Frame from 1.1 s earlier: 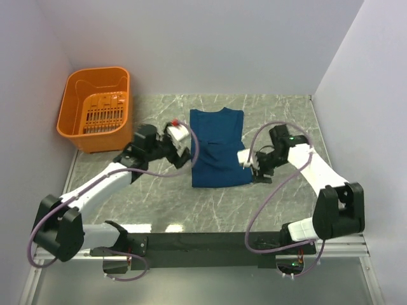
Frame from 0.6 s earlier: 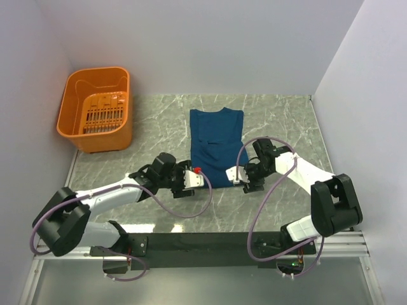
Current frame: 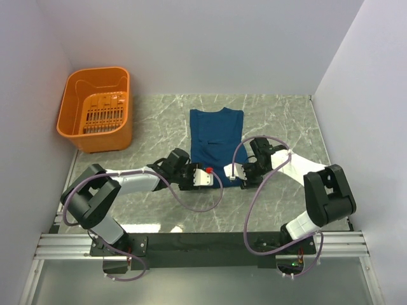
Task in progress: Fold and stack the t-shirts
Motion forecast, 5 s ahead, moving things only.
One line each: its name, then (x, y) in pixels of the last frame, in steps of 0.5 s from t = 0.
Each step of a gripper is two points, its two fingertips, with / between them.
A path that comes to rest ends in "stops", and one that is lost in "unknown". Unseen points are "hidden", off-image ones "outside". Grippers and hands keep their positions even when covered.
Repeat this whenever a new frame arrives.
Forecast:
robot's left gripper: (197, 173)/(196, 185) (197, 169)/(197, 184) (196, 177)/(195, 193) (198, 181)/(198, 181) (198, 185)/(198, 185) (197, 178)/(197, 178) (199, 132)/(199, 132) (195, 127)/(196, 128) (187, 108)/(200, 116) (203, 123)/(210, 123) (197, 134)/(205, 132)
robot's right gripper: (246, 188)/(243, 177) (247, 185)/(245, 176) (246, 184)/(244, 176) (246, 182)/(245, 177) (247, 185)/(247, 185) (243, 170)/(243, 170) (238, 131)/(238, 131) (237, 125)/(237, 125) (237, 126)/(245, 123) (225, 129)/(227, 128) (234, 131)/(237, 132)

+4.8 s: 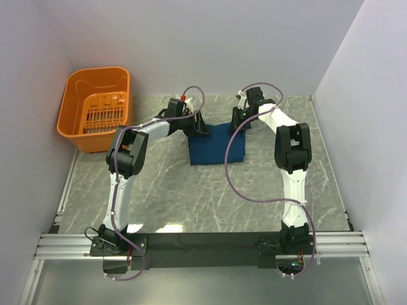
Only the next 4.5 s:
dark blue t-shirt: (216, 144) (216, 144) (216, 144) (217, 144) (218, 143) (257, 137) (285, 134) stops
robot's left gripper: (202, 134)/(209, 133) (192, 132)/(201, 129) (184, 118)/(195, 117) (172, 142)/(184, 141) (167, 145)/(179, 145) (166, 149)/(178, 148) (167, 150)/(179, 150) (142, 134)/(162, 131) (120, 139)/(142, 133) (120, 143)/(142, 138)
robot's right gripper: (229, 132)/(231, 133) (236, 130)/(239, 130) (238, 132)/(243, 131) (233, 146)/(246, 147) (239, 145)/(239, 145) (275, 138)/(275, 138) (303, 137)/(315, 138) (307, 124)/(326, 121) (305, 137)/(324, 142) (314, 134)/(336, 142)

